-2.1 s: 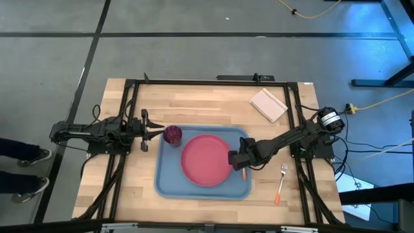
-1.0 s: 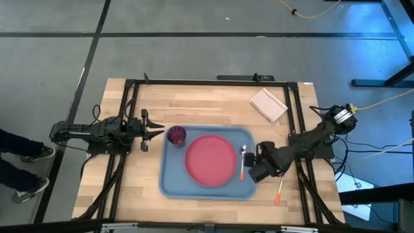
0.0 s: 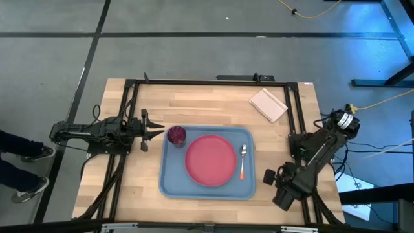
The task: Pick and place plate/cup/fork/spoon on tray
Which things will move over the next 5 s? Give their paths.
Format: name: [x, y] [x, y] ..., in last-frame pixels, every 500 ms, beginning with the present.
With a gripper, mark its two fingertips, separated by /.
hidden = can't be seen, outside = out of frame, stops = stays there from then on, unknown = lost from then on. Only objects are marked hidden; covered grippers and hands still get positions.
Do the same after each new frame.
orange-handled fork: hidden hidden hidden hidden hidden hidden hidden [247, 155] [240, 157] [235, 156] [235, 159]
robot's right gripper: [281, 184]/[283, 184] [283, 185]/[284, 186] [282, 185]/[284, 185] [281, 184]/[283, 184] [280, 183]/[282, 184] [279, 177]/[279, 177] [265, 161]/[265, 161] [249, 155]/[249, 155] [241, 155]/[241, 155] [235, 156]/[235, 156] [235, 160]/[235, 160]

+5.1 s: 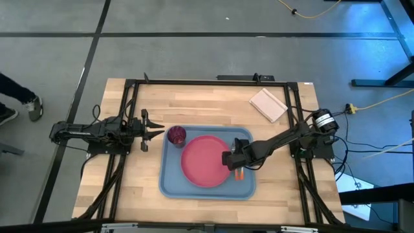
robot's right gripper: [235, 161]/[235, 161] [235, 161]/[236, 161] [235, 161]/[237, 161] [235, 159]/[237, 159] [238, 154]/[239, 153] [231, 186]/[231, 184] [235, 193]/[234, 191] [241, 181]/[239, 179] [246, 179]/[245, 177] [243, 175]/[242, 173] [246, 168]/[245, 167]

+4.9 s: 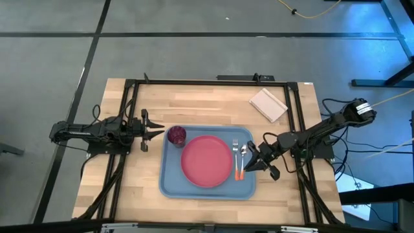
robot's right gripper: [245, 172]/[244, 170] [251, 162]/[250, 161] [253, 158]/[252, 156] [255, 159]/[254, 158] [255, 159]/[254, 158] [255, 159]/[254, 158] [262, 149]/[261, 147] [275, 143]/[273, 142] [255, 152]/[254, 151] [256, 152]/[255, 151] [260, 151]/[259, 149]

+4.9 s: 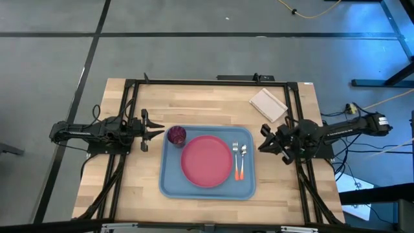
robot's right gripper: [259, 151]/[258, 149] [262, 153]/[261, 152] [266, 150]/[265, 149] [266, 150]/[265, 148] [262, 141]/[261, 140] [260, 138]/[260, 136] stops

